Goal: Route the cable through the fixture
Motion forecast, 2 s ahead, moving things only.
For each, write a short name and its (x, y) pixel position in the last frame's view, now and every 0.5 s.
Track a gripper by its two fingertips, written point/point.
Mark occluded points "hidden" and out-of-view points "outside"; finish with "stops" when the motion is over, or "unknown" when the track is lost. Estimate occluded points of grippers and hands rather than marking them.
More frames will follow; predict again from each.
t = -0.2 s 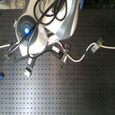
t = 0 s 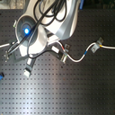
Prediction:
robot's right gripper: (44, 45)/(45, 45) (41, 51)/(42, 51) (37, 43)/(38, 43) (36, 41)/(37, 41) (37, 40)/(38, 40)

